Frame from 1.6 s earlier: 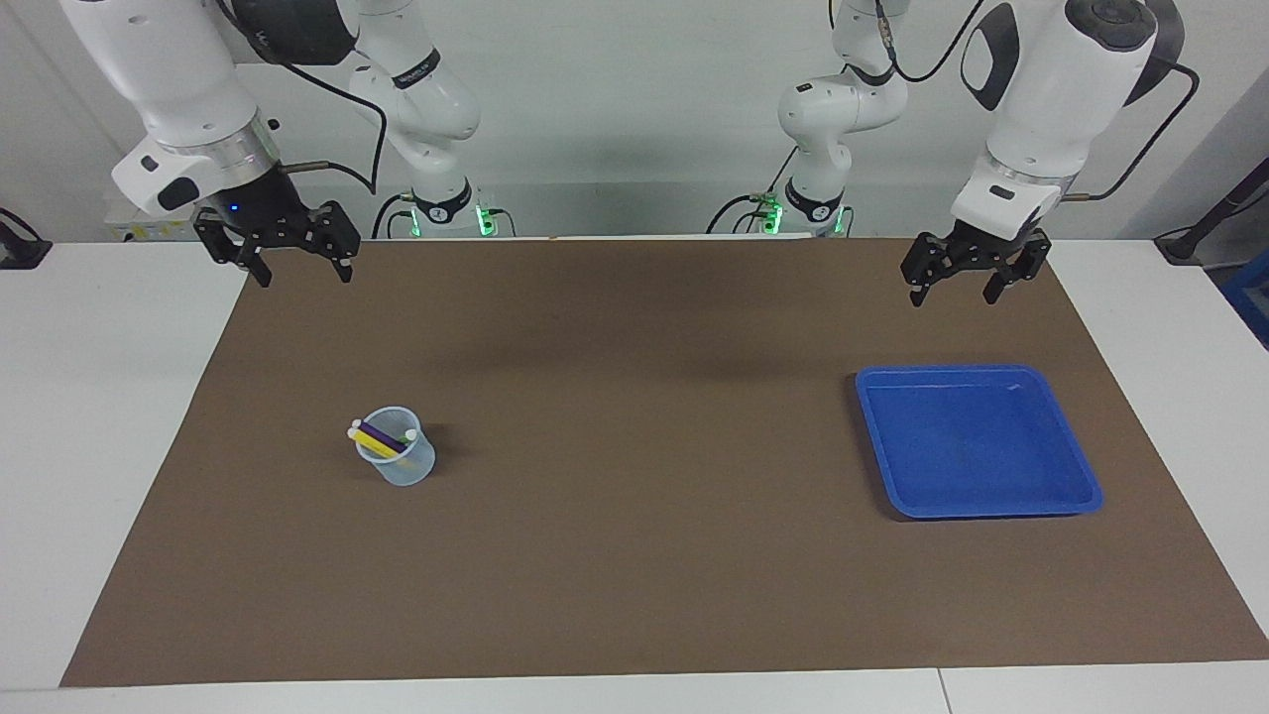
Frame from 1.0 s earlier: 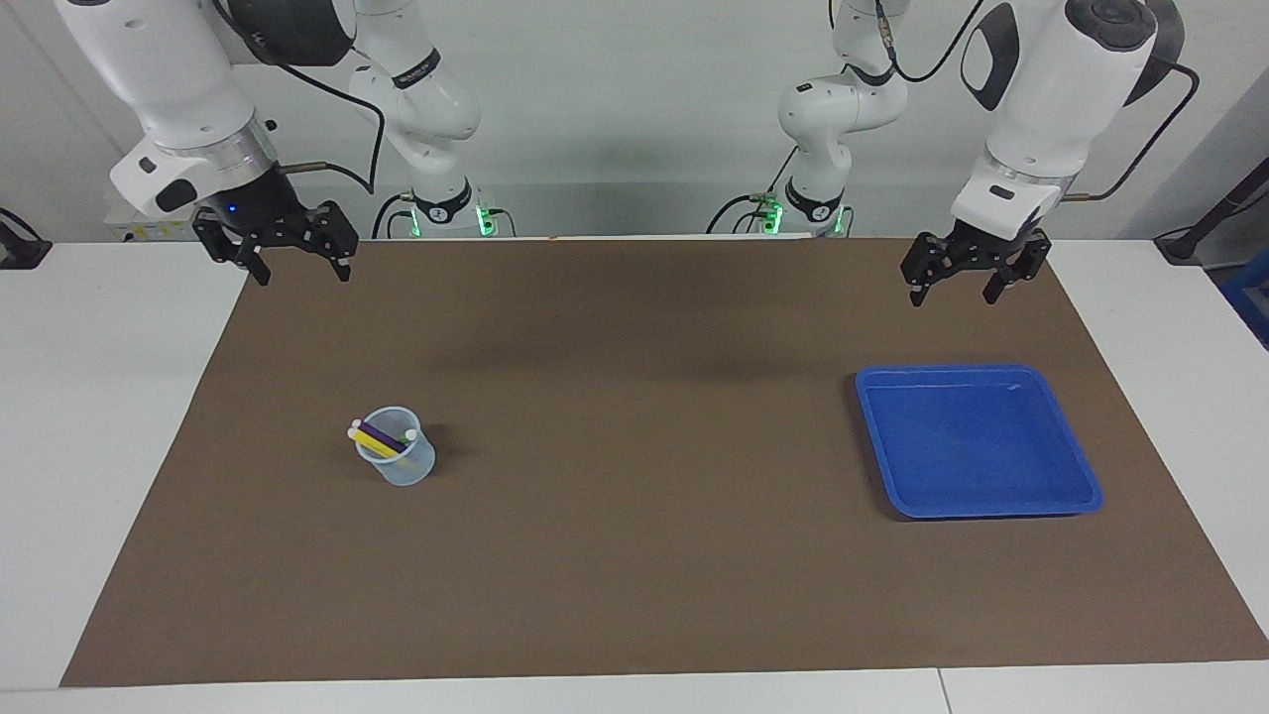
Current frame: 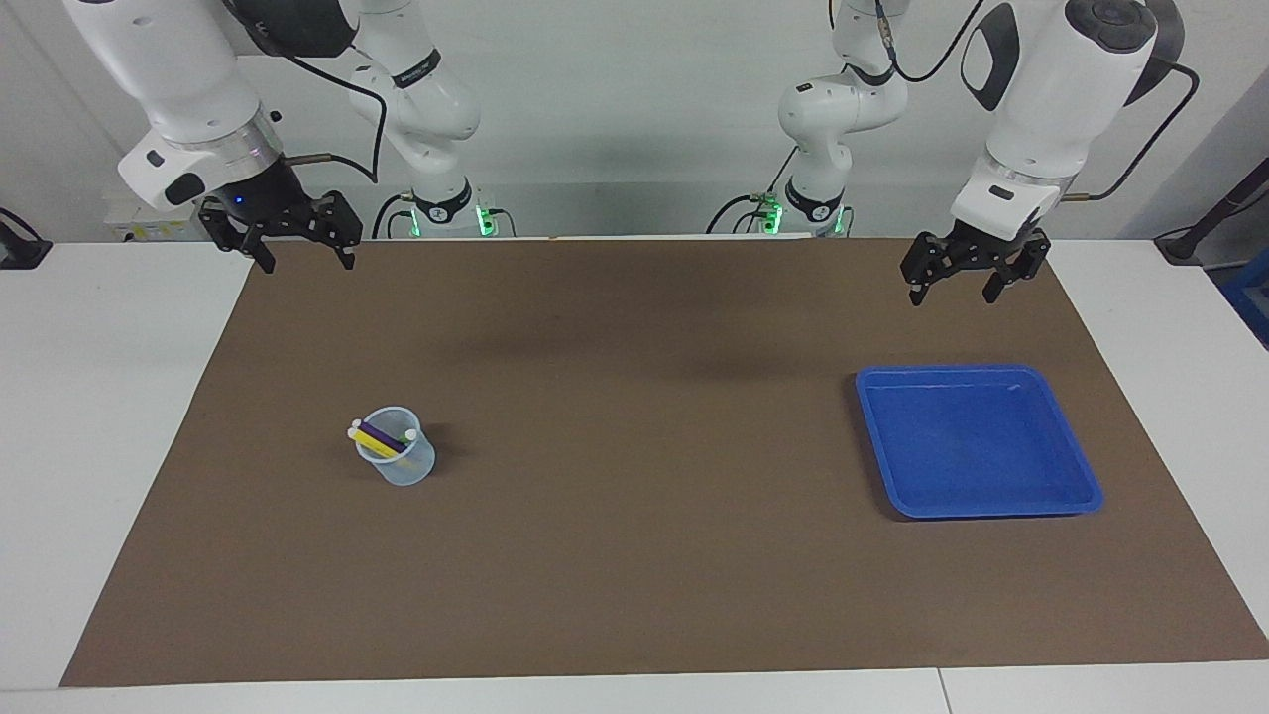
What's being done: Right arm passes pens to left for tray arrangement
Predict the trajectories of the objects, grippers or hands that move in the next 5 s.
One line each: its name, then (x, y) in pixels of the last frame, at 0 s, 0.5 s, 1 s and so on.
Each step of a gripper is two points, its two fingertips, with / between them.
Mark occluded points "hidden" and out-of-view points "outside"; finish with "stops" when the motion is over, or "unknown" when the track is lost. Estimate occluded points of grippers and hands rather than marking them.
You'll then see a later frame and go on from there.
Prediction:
robot's right gripper: (274, 267)/(348, 264) (277, 262)/(351, 259) (304, 285)/(374, 289) (338, 342)/(407, 341) (350, 378)/(415, 365) (359, 402)/(415, 373) (388, 423)/(423, 397) (401, 436)/(427, 414) (405, 442)/(430, 420) (403, 446)/(424, 427) (403, 443)/(419, 430)

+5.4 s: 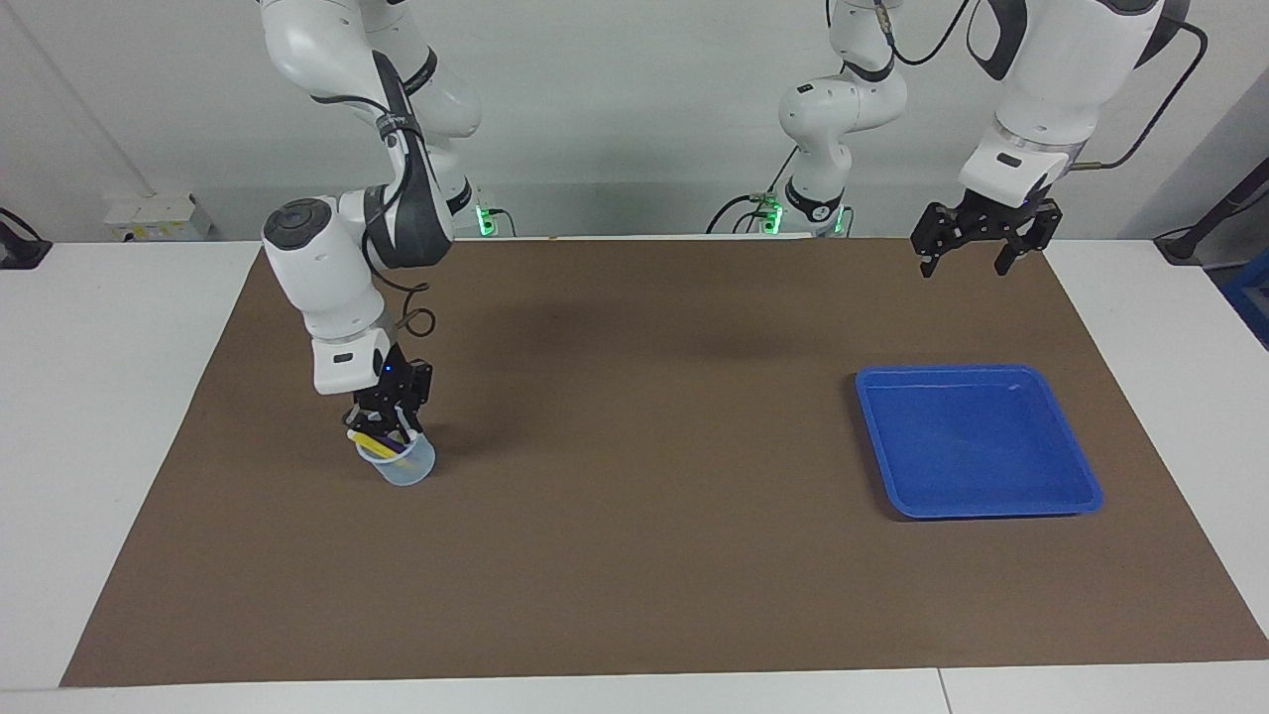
green pen: (406, 450) (402, 450) (389, 444) (371, 429) (383, 400) (479, 370) (556, 358) (644, 346) (712, 339) (745, 328) (748, 327)
robot's left gripper: (929, 274)/(998, 270) (925, 261)/(992, 261) (919, 259)/(985, 259) (921, 259)/(985, 260) (916, 260)/(978, 263) (912, 260)/(965, 264) (882, 265)/(919, 262) (864, 268)/(878, 251) (845, 280)/(847, 254) (796, 304)/(790, 277) (790, 323)/(782, 296)
robot's right gripper: (406, 441)/(416, 433) (403, 441)/(412, 434) (377, 439)/(387, 432) (357, 422)/(369, 415) (354, 380)/(369, 375) (450, 358)/(463, 356) (529, 350)/(538, 351) (609, 335)/(617, 337) (667, 332)/(673, 337) (703, 321)/(707, 327) (703, 321)/(707, 327)

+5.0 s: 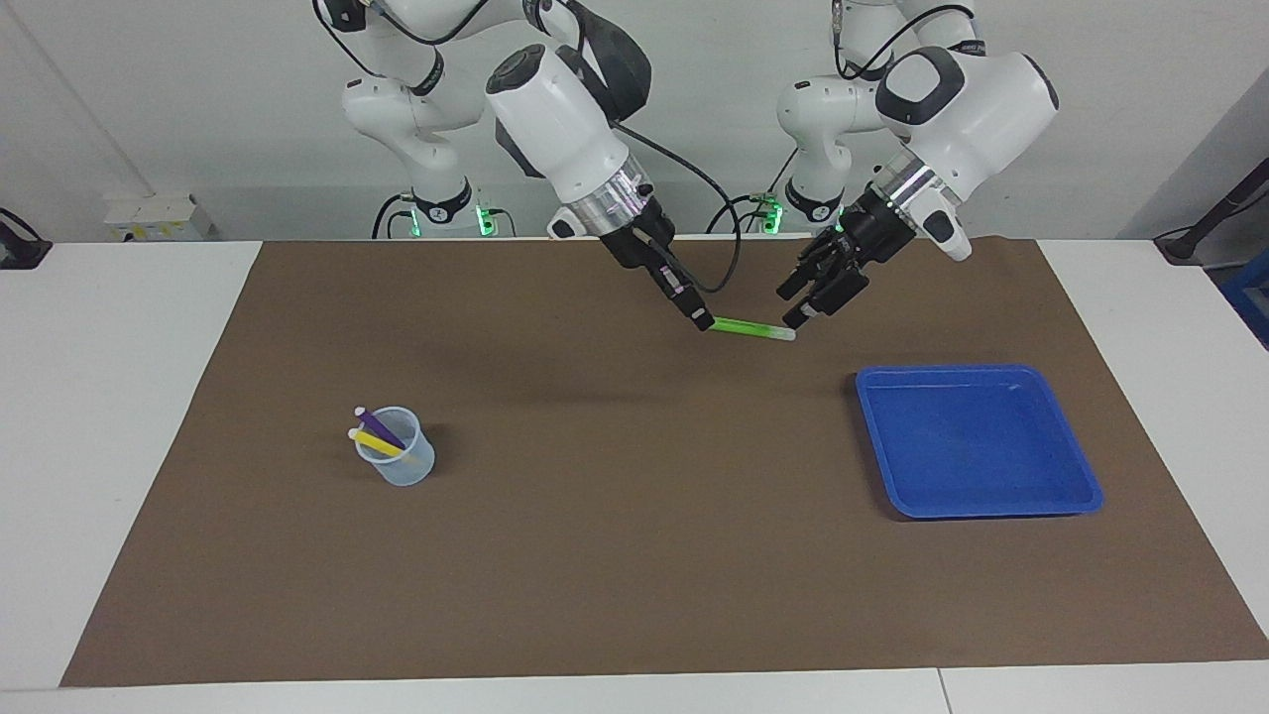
green pen: (748, 327) (766, 319) (771, 318) (772, 315) (775, 315) (781, 313) (821, 317) (876, 343) (915, 372) (926, 410) (938, 426)
robot's left gripper: (790, 324)/(783, 297) (776, 336)/(769, 313) (772, 337)/(767, 318) (773, 333)/(771, 327) (773, 333)/(772, 328) (778, 330)/(778, 326) (817, 334)/(823, 331) (880, 354)/(888, 351) (910, 385)/(919, 382) (920, 430)/(930, 428) (943, 436)/(954, 436)
robot's right gripper: (703, 321)/(708, 327) (720, 311)/(723, 317) (724, 310)/(728, 316) (725, 313)/(728, 319) (724, 312)/(729, 320) (726, 310)/(733, 322) (704, 302)/(723, 334) (633, 333)/(659, 365) (510, 367)/(547, 394) (388, 388)/(435, 405) (332, 387)/(380, 396)

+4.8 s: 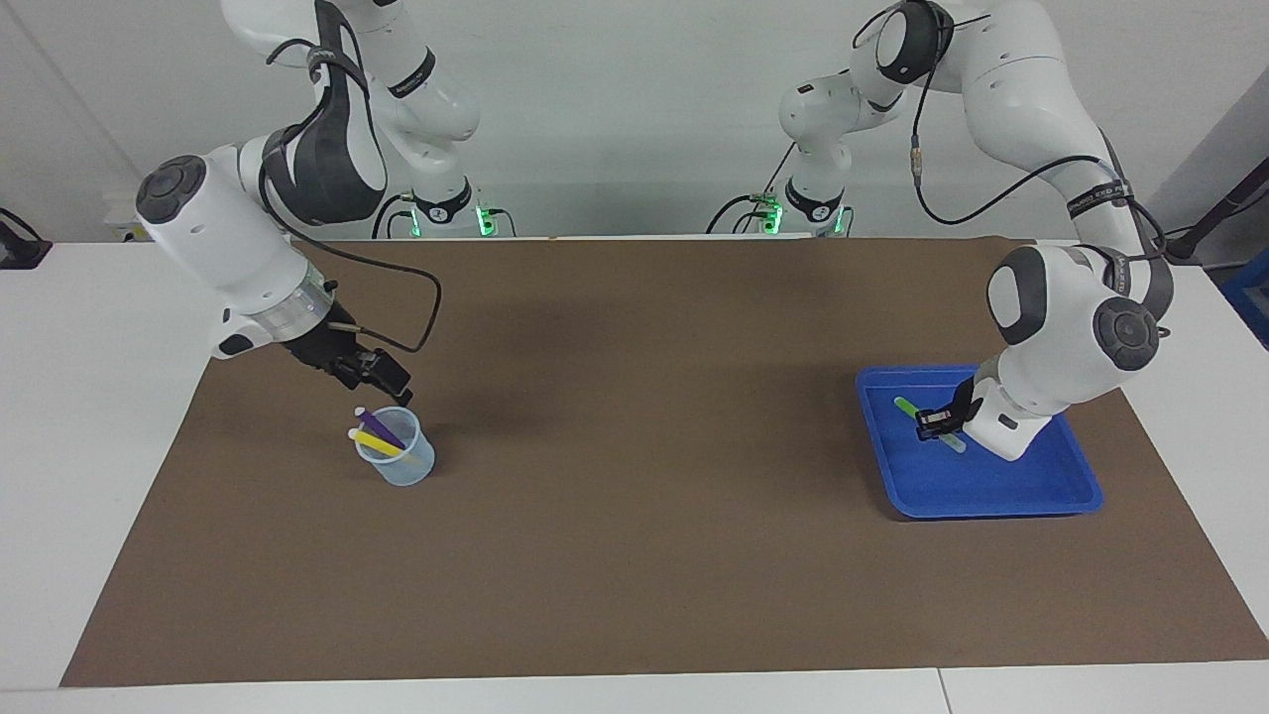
green pen: (930, 424) (949, 429) (939, 441) (927, 442) (923, 438) (921, 442) (929, 445) (944, 447) (963, 448) (982, 448) (987, 450)
yellow pen: (383, 448) (383, 448) (383, 448) (383, 448) (383, 448) (384, 448) (385, 448) (384, 446) (383, 440) (384, 422) (387, 382)
robot's left gripper: (928, 435)/(939, 434) (943, 439)/(955, 439) (931, 451)/(942, 451) (920, 454)/(931, 454) (918, 446)/(929, 446) (910, 449)/(927, 450) (901, 444)/(951, 446) (932, 433)/(993, 432) (922, 389)/(986, 388) (916, 337)/(986, 334) (916, 331)/(984, 328)
robot's right gripper: (353, 386)/(401, 400) (319, 402)/(366, 405) (330, 422)/(366, 421) (341, 430)/(372, 429) (344, 436)/(370, 435) (348, 439)/(370, 438) (353, 440)/(365, 439) (354, 440)/(366, 440) (352, 425)/(363, 424) (352, 387)/(365, 386) (363, 340)/(377, 338)

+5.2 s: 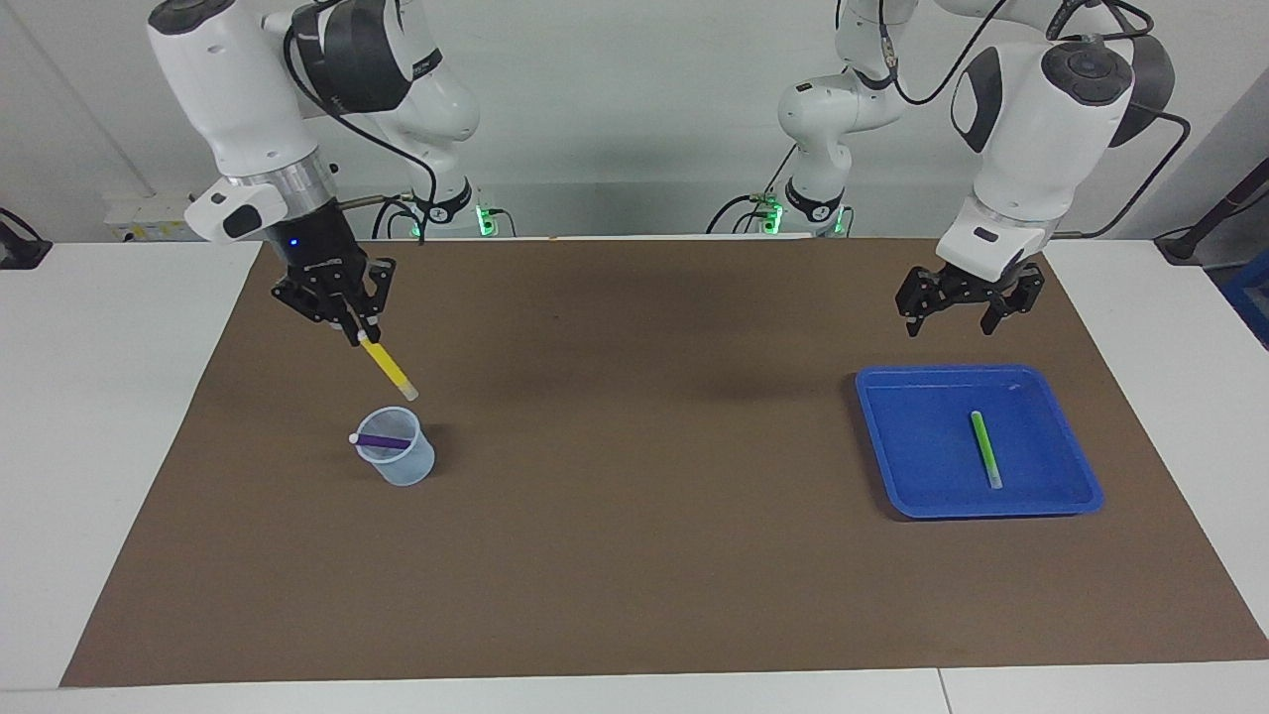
yellow pen: (389, 367) (455, 349) (601, 309) (666, 280) (703, 261) (743, 241) (767, 235) (764, 238) (765, 242) (767, 244) (785, 262)
robot's left gripper: (897, 323)/(963, 323) (887, 307)/(940, 309) (872, 282)/(899, 272) (860, 293)/(865, 272) (839, 298)/(831, 269) (831, 294)/(816, 259) (777, 289)/(764, 251) (771, 280)/(761, 249) (768, 267)/(763, 249) (764, 260)/(762, 251) (786, 280)/(788, 274)
robot's right gripper: (386, 326)/(401, 324) (464, 310)/(479, 307) (578, 274)/(593, 269) (646, 242)/(660, 235) (676, 228)/(690, 220) (714, 213)/(728, 205) (734, 201)/(748, 193) (736, 209)/(749, 201) (736, 209)/(749, 201) (734, 211)/(748, 203) (721, 225)/(759, 202)

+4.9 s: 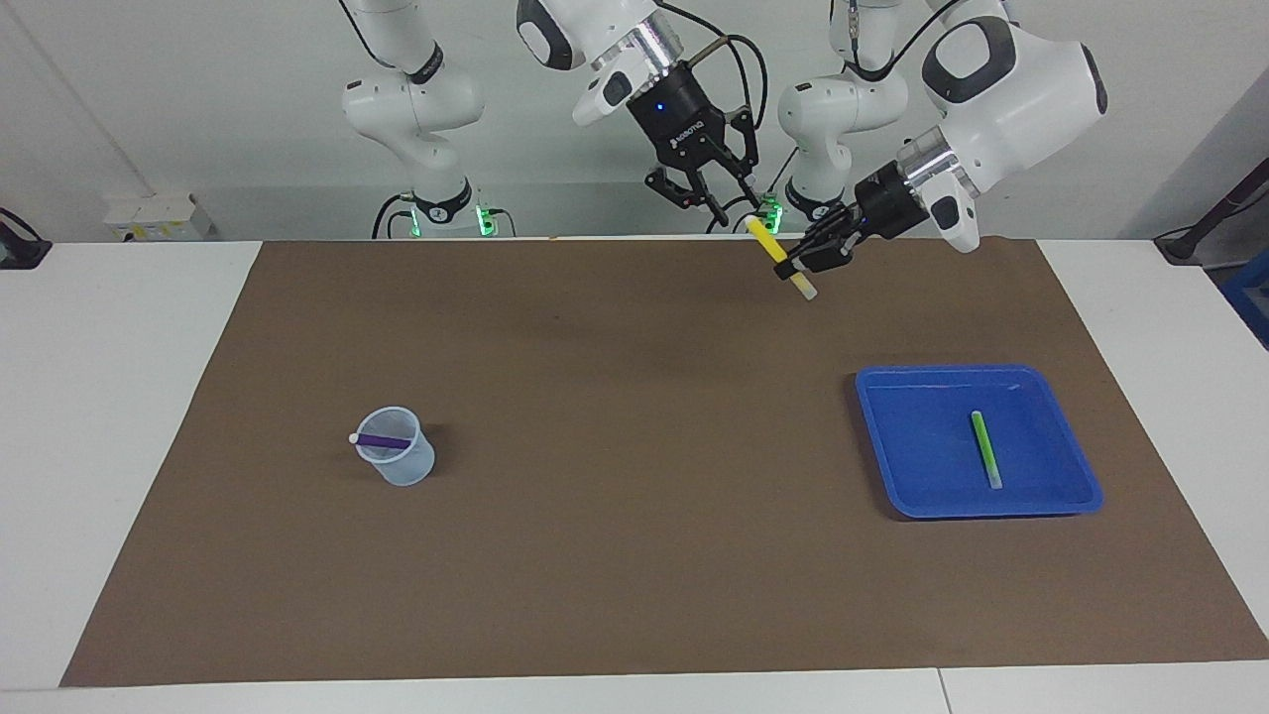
yellow pen: (779, 258) (804, 277) (916, 325) (961, 374) (970, 407) (968, 426) (954, 425) (949, 426) stops
robot's left gripper: (779, 274)/(781, 267) (831, 303)/(838, 301) (912, 332)/(925, 333) (958, 383)/(971, 385) (967, 422)/(979, 424) (968, 439)/(980, 440) (948, 433)/(959, 433) (945, 435)/(955, 434) (939, 437)/(955, 436) (934, 438)/(963, 436) (934, 443)/(989, 441)
robot's right gripper: (729, 222)/(756, 206) (660, 242)/(726, 209) (475, 296)/(542, 277) (338, 363)/(405, 343) (326, 430)/(372, 399) (328, 446)/(363, 418) (337, 449)/(366, 426) (345, 448)/(370, 428) stops

